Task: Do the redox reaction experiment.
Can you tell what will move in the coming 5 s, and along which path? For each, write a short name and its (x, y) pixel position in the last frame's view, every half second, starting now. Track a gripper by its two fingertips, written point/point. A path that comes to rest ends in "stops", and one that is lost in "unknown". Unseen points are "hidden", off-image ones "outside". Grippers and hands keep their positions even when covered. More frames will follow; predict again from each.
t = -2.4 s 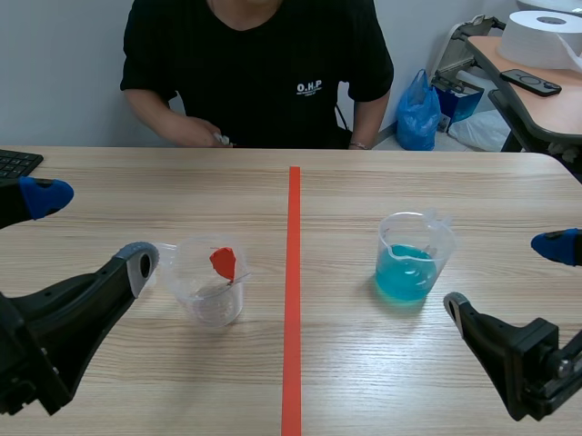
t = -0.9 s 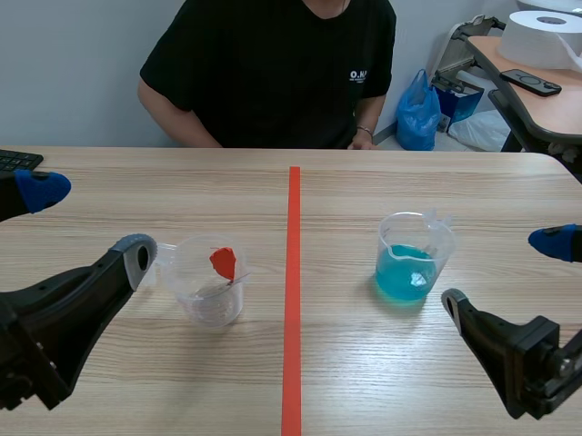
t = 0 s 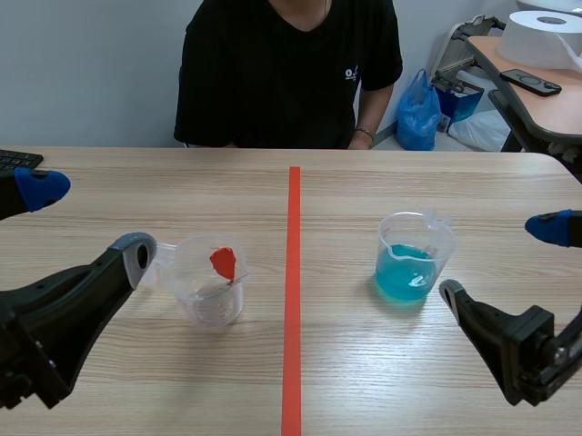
metal strip with red tab: (221, 286) (221, 286) (221, 286) (221, 286) (221, 286) (221, 286) (222, 250) (222, 215) (244, 182) (348, 159) (452, 135)
robot's left gripper: (62, 187)/(139, 235) (39, 197)/(109, 242) outside/(21, 370) outside outside outside outside outside outside outside outside
robot's right gripper: (451, 285)/(530, 229) (373, 291)/(427, 206) (302, 285)/(345, 198) (254, 299)/(297, 210) (213, 301)/(250, 219) (209, 276)/(228, 235) (213, 250)/(214, 248) (206, 206)/(208, 203) (211, 93)/(213, 91) (354, 20)/(355, 19) (480, 25)/(481, 24)

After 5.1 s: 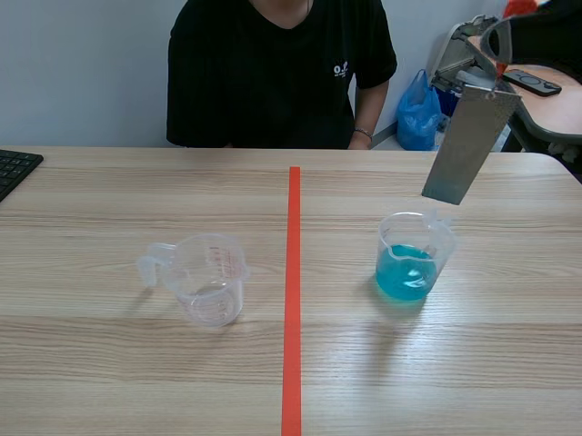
metal strip with red tab: (473, 131) (455, 144) (450, 154) (451, 155) (450, 157) stops
robot's left gripper: outside outside outside (8, 269)/(8, 269) (149, 192)/(149, 192) (254, 203)/(254, 203) (307, 186)/(307, 186) (367, 199)/(367, 199) stops
robot's right gripper: (491, 40)/(493, 40) (494, 45)/(495, 45) (467, 60)/(468, 59) (467, 62)/(468, 62) (466, 65)/(467, 65) stops

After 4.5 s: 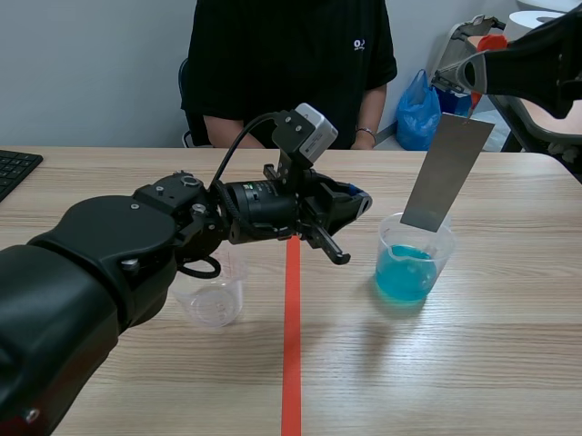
metal strip with red tab: (450, 161) (450, 161) (450, 160) (450, 160) (450, 160) (450, 161) (436, 184) (427, 229) (426, 227) (426, 221) (428, 213)
robot's left gripper: (366, 199)/(366, 199) (367, 196)/(367, 196) (302, 185)/(302, 185) (103, 229)/(103, 229) outside outside outside stops
robot's right gripper: (466, 69)/(467, 68) (466, 69)/(467, 68) (465, 69)/(467, 68) (465, 68)/(466, 68) (465, 68)/(466, 68) (465, 69)/(466, 68) (451, 102)/(452, 101) (432, 170)/(433, 170) (428, 166)/(429, 166) stops

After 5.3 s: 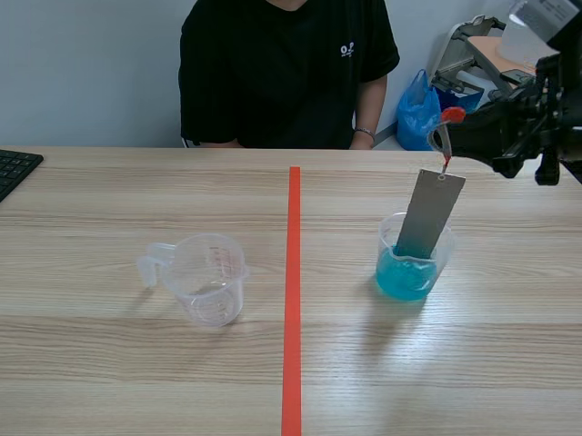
metal strip with red tab: (428, 209) (447, 165) (463, 128) stops
robot's left gripper: outside outside outside outside outside (64, 225)/(64, 225) (179, 188)/(179, 188) (278, 188)/(278, 188) (313, 171)/(313, 171) (386, 164)/(386, 164) (373, 165)/(373, 165)
robot's right gripper: (433, 136)/(434, 135) (461, 70)/(462, 69) (487, 12)/(488, 11) (490, 10)/(491, 10) (490, 13)/(490, 12) stops

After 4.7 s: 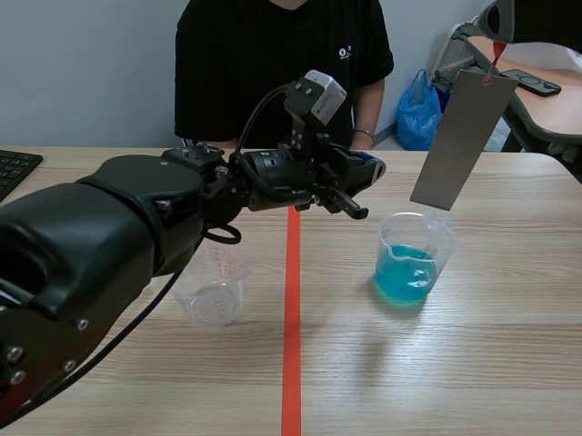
metal strip with red tab: (467, 129) (467, 129) (467, 129) (467, 129) (467, 129) (467, 129) (467, 129) (466, 130) (459, 137) (451, 150) (438, 184)
robot's left gripper: (380, 164)/(380, 164) (375, 160)/(375, 160) (375, 157)/(375, 157) (375, 157)/(375, 157) (375, 156)/(375, 156) (314, 156)/(314, 156) (246, 166)/(246, 166) (107, 178)/(107, 178) outside outside outside
robot's right gripper: (489, 15)/(490, 14) (489, 15)/(490, 14) (489, 15)/(490, 14) (489, 15)/(490, 14) (489, 15)/(490, 14) (489, 15)/(490, 14) (489, 15)/(490, 14) (489, 15)/(490, 14) (489, 15)/(490, 14) (474, 54)/(475, 54) (450, 111)/(451, 111)

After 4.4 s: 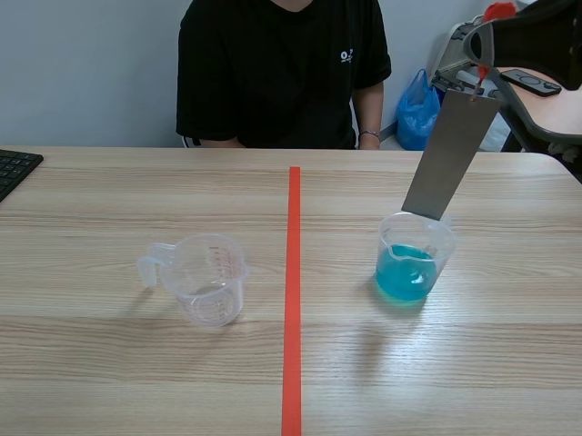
metal strip with red tab: (454, 143) (441, 177) (427, 212) (422, 226) (422, 226) (422, 226) (426, 219) (433, 203) (441, 170) (440, 147) (440, 145)
robot's right gripper: (473, 41)/(474, 41) (461, 99)/(462, 99) (426, 158)/(427, 157) (425, 165)/(426, 164) (425, 165)/(426, 164) (425, 165)/(426, 164) (425, 167)/(426, 167) (440, 138)/(441, 138) (455, 82)/(456, 81) (457, 39)/(458, 39) (456, 37)/(457, 36)

